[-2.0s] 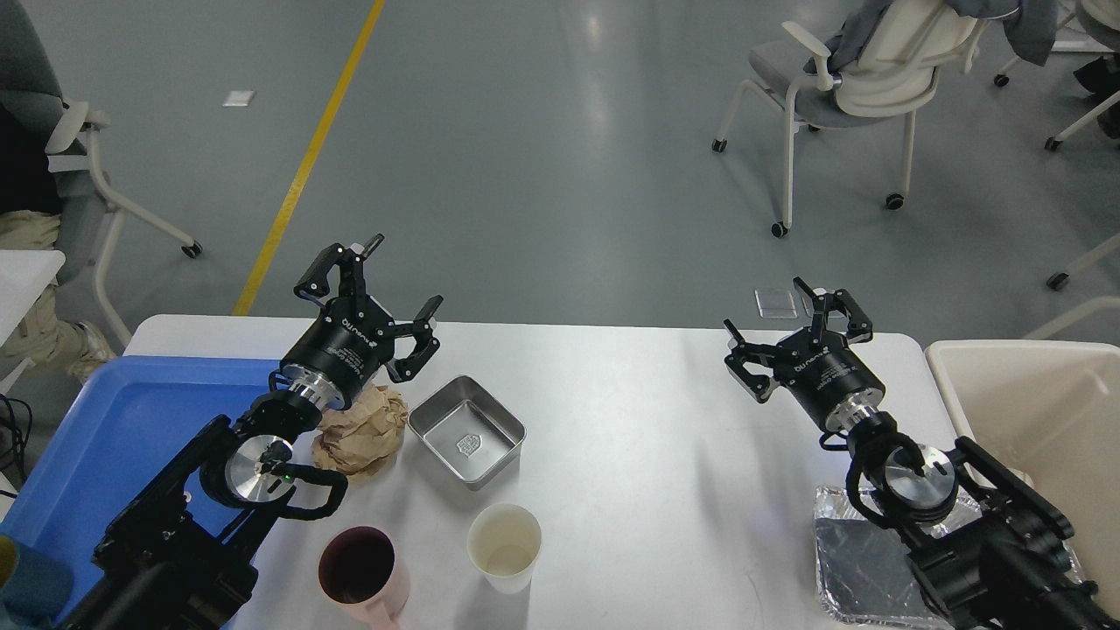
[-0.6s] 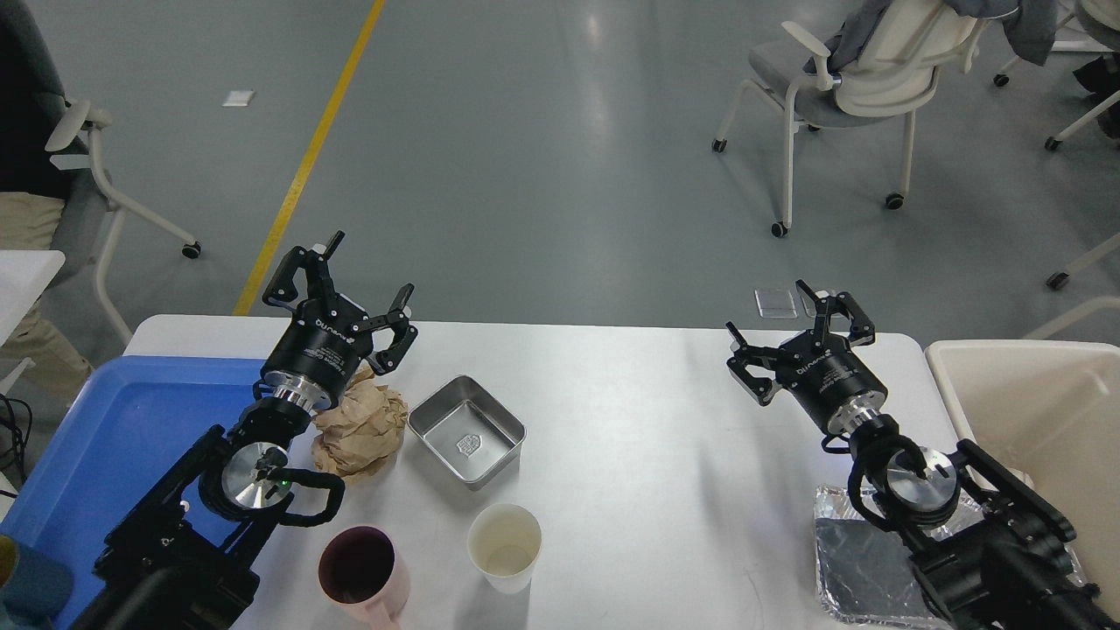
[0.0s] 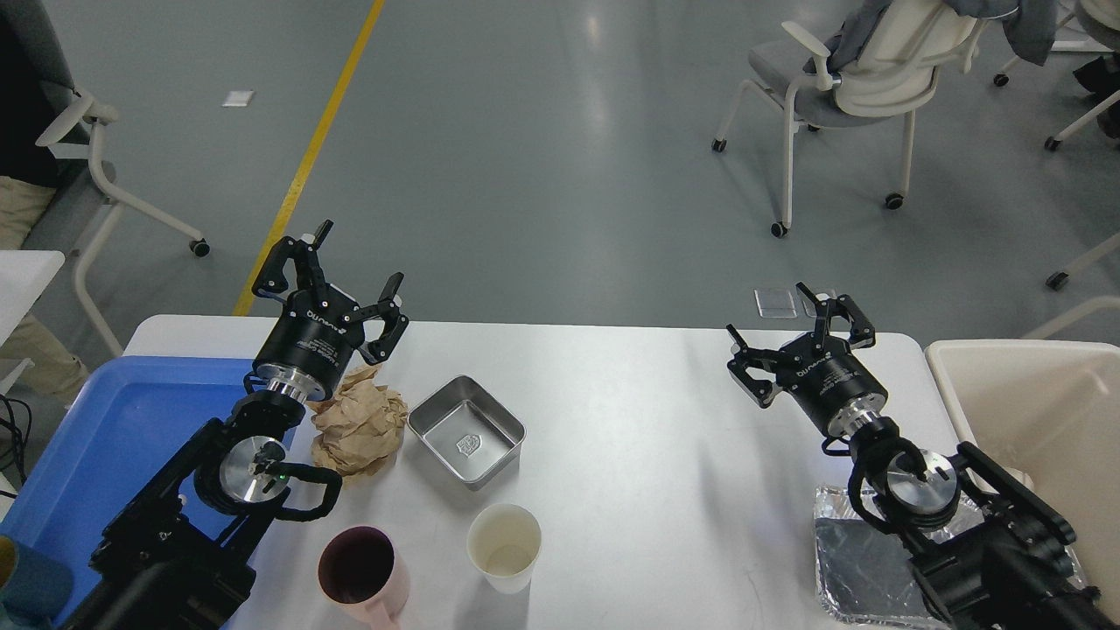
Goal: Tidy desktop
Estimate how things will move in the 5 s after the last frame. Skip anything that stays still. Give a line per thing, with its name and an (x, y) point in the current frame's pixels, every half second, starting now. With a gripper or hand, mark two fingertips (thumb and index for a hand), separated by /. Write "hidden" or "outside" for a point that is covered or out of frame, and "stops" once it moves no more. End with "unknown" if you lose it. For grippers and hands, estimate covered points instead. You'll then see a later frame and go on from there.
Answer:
robot's left gripper: (336, 224)/(398, 271) (394, 243)/(440, 299) (432, 223)/(440, 288) (343, 258)/(319, 313) (201, 282)/(158, 332) (114, 308)/(72, 365) (225, 342)/(179, 380) (274, 486)/(232, 438) (333, 533)/(310, 469) (360, 542)/(339, 479) (377, 570)/(363, 516)
robot's right gripper: (792, 282)/(729, 320) (791, 279)/(728, 317) (777, 287)/(715, 325) (770, 286)/(708, 323) (770, 286)/(707, 323) (770, 288)/(707, 325) (766, 292)/(704, 329) (764, 292)/(702, 329) (758, 294)/(696, 330) stops

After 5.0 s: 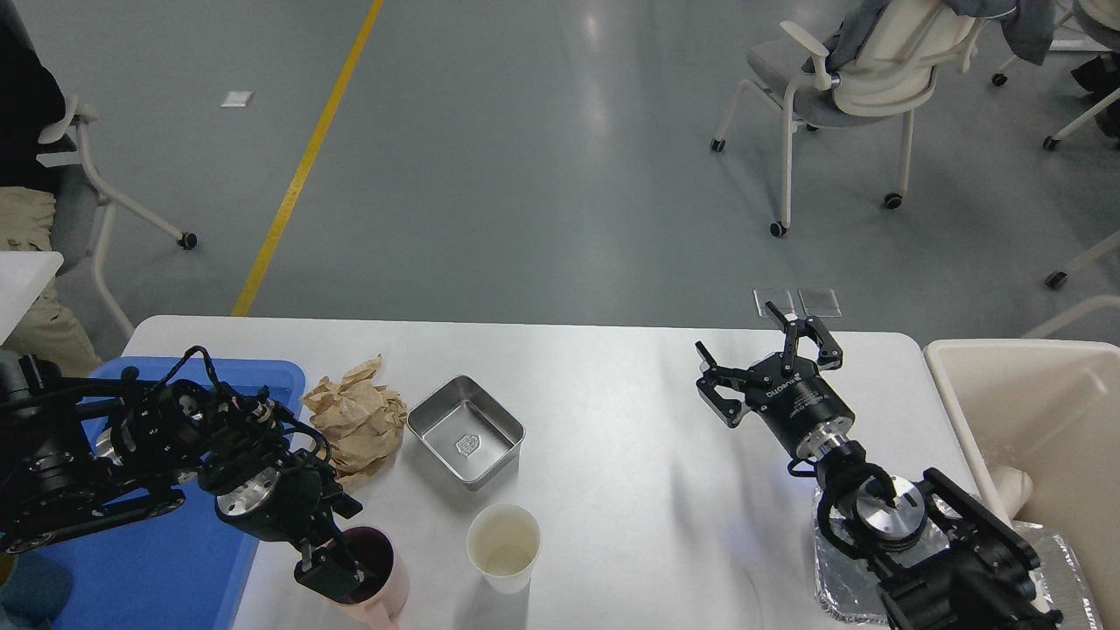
pink mug: (364, 578) (361, 582) (341, 600) (330, 563) (305, 469) (163, 407) (49, 516) (19, 523) (61, 557) (101, 584) (119, 583)
robot's left gripper: (378, 570)/(364, 516) (354, 554)/(353, 549) (348, 569)/(348, 569) (331, 515)/(331, 515) (308, 420)/(307, 419) (148, 365)/(146, 364) (32, 456)/(31, 454) outside (59, 512)/(58, 510) (106, 547)/(104, 542) (112, 559)/(98, 522)

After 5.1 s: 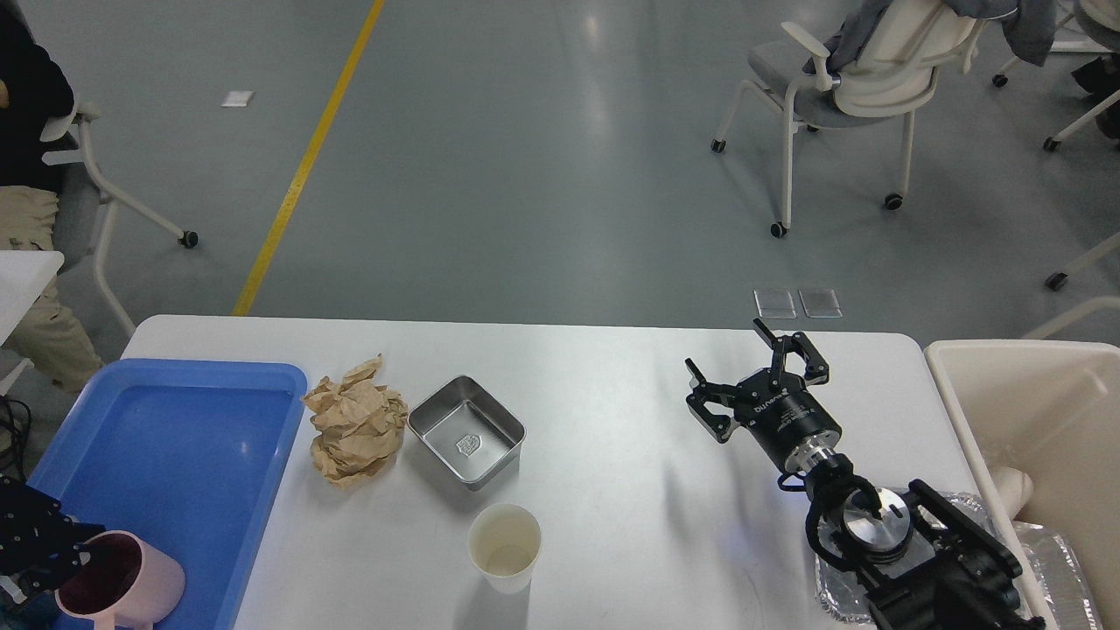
robot's left gripper: (115, 560)/(97, 516) (169, 480)/(121, 439) (213, 319)/(164, 350) (305, 302)/(288, 361) (184, 286)/(178, 357) (73, 343)/(72, 421) (50, 352)/(55, 431) (79, 323)/(82, 398) (188, 330)/(137, 359) (332, 345)/(281, 318) (447, 410)/(417, 351)
robot's right gripper: (748, 317)/(687, 354) (744, 318)/(683, 354) (741, 319)/(681, 357) (735, 324)/(675, 362) (736, 333)/(677, 371) (727, 337)/(670, 377) (716, 341)/(659, 381) (709, 338)/(652, 379) (693, 335)/(635, 376) stops

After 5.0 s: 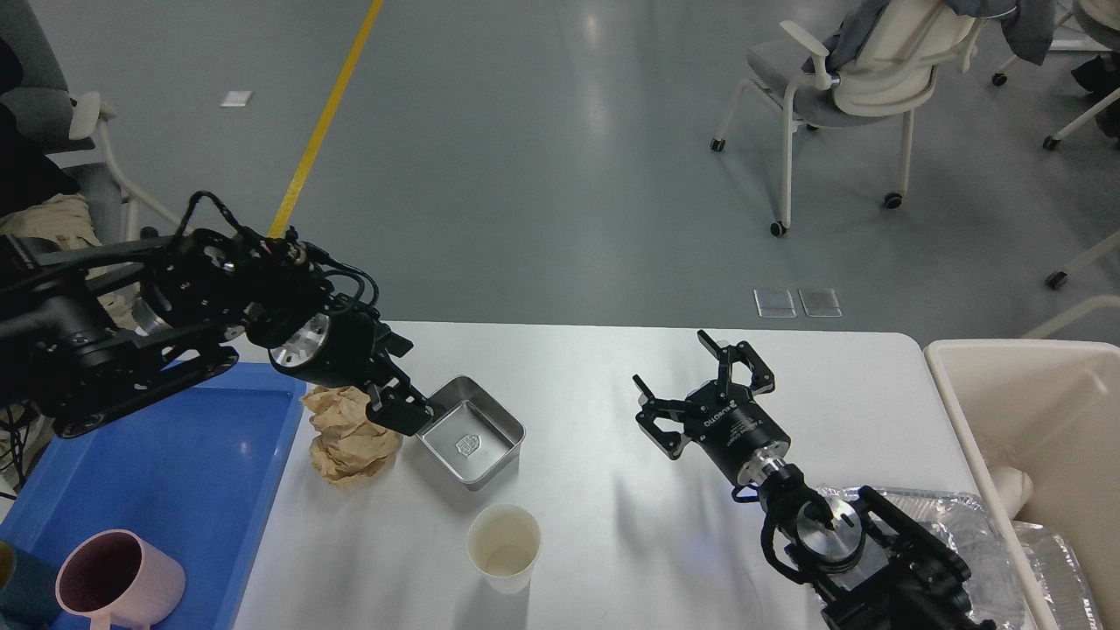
square steel container: (467, 432) (467, 432) (467, 432) (467, 432) (467, 432) (467, 432) (465, 430) (461, 423) (472, 392) (505, 316) (430, 263)
hand on the left: outside outside outside outside outside outside outside outside outside (40, 91)/(39, 110) (99, 196)/(98, 212)
hand on the right: outside outside outside (0, 227)/(5, 243) outside outside outside (0, 229)/(3, 245) (35, 227)/(44, 237) (106, 217)/(115, 227) (122, 211)/(127, 223)
robot's left gripper: (442, 404)/(410, 346) (495, 438)/(471, 377) (493, 453)/(465, 396) (506, 467)/(475, 413) (516, 473)/(483, 422) (522, 470)/(489, 427) (502, 460)/(489, 445) (499, 458)/(499, 457) (507, 424)/(506, 424) (545, 329)/(545, 329) (468, 259)/(467, 259)

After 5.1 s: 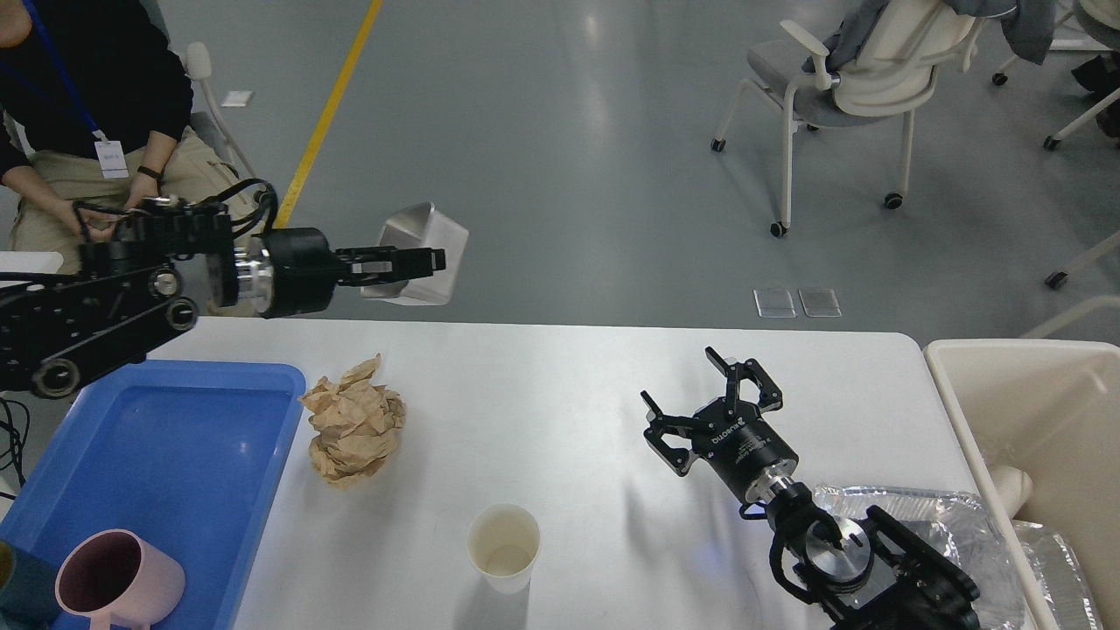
square steel container: (417, 256) (205, 240) (95, 269) (62, 327) (57, 375) (95, 418) (164, 448) (165, 453) (162, 454) stops
hand on the left: (109, 214)/(109, 229) (74, 240)/(70, 252) outside outside (89, 277)/(85, 291) stops
hand on the right: (123, 210)/(128, 222) (78, 236)/(84, 248) outside (82, 265)/(91, 274) (100, 276)/(106, 285) (96, 271)/(97, 282) (86, 272)/(90, 281) (98, 273)/(101, 284) (90, 273)/(93, 285) (83, 270)/(88, 285) (93, 271)/(92, 283)
robot's left gripper: (439, 250)/(437, 250) (236, 221)/(235, 221) (133, 250)/(131, 251) (112, 332)/(109, 332) (102, 393)/(99, 392) (149, 433)/(146, 432) (211, 439)/(166, 430) (239, 383)/(182, 390) (232, 264)/(204, 308) (261, 249)/(282, 304) (249, 261)/(290, 313)
robot's right gripper: (701, 346)/(643, 386) (701, 346)/(643, 386) (701, 341)/(642, 382) (700, 341)/(642, 381) (699, 341)/(641, 382) (700, 345)/(642, 385) (700, 346)/(642, 387) (701, 347)/(643, 387) (719, 338)/(662, 379) (738, 333)/(681, 374) (745, 333)/(687, 374)

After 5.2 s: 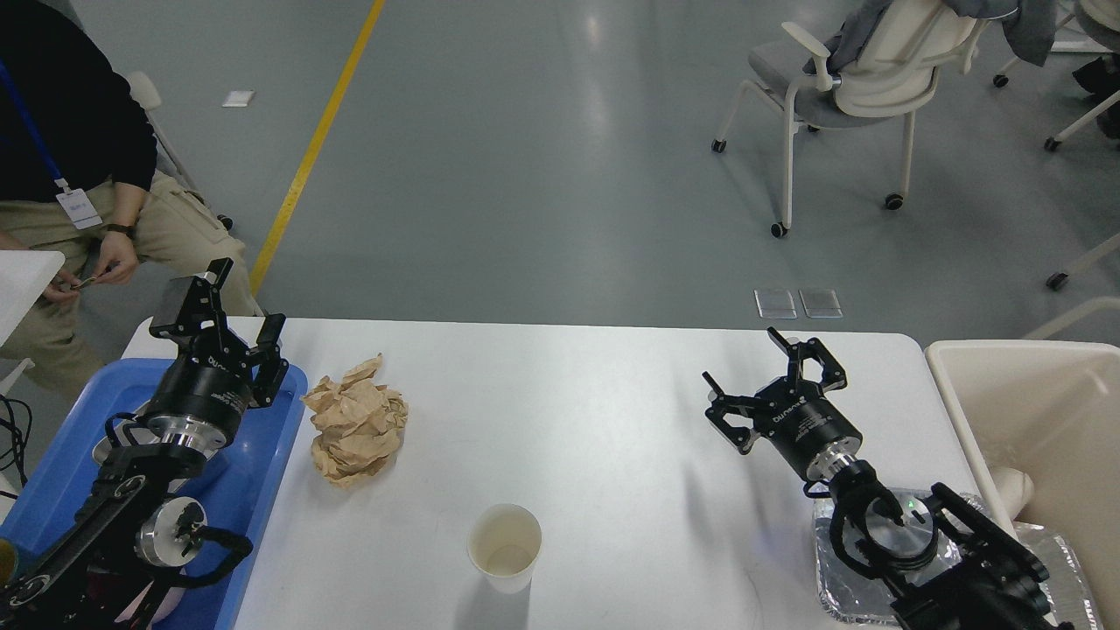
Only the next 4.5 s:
hand on the left: (79, 282)/(73, 294) (101, 288)/(95, 302) (59, 238)/(63, 251) (22, 217)/(19, 230) (84, 157)/(88, 174) (82, 124)/(90, 142) (119, 97)/(121, 115) (149, 45)/(153, 59) (125, 40)/(131, 57) (147, 32)/(153, 46)
hand on the right: (98, 271)/(95, 282) (112, 281)/(115, 295) (154, 190)/(165, 201) (183, 138)/(197, 142) (190, 115)/(200, 125) (105, 116)/(112, 132) (104, 139)/(113, 155) (98, 118)/(104, 132) (123, 68)/(125, 89) (166, 35)/(164, 53)
robot's left gripper: (225, 259)/(274, 310) (221, 261)/(272, 312) (228, 261)/(278, 312) (233, 273)/(280, 324) (251, 273)/(300, 322) (263, 271)/(309, 321) (266, 279)/(310, 329) (262, 283)/(306, 333) (250, 289)/(295, 338) (237, 302)/(281, 350)
robot's right gripper: (771, 323)/(712, 363) (863, 293)/(797, 333) (904, 287)/(837, 329) (1001, 254)/(945, 324) (1092, 242)/(1075, 328) outside outside outside (1034, 511)/(1081, 564) (962, 559)/(1014, 601)

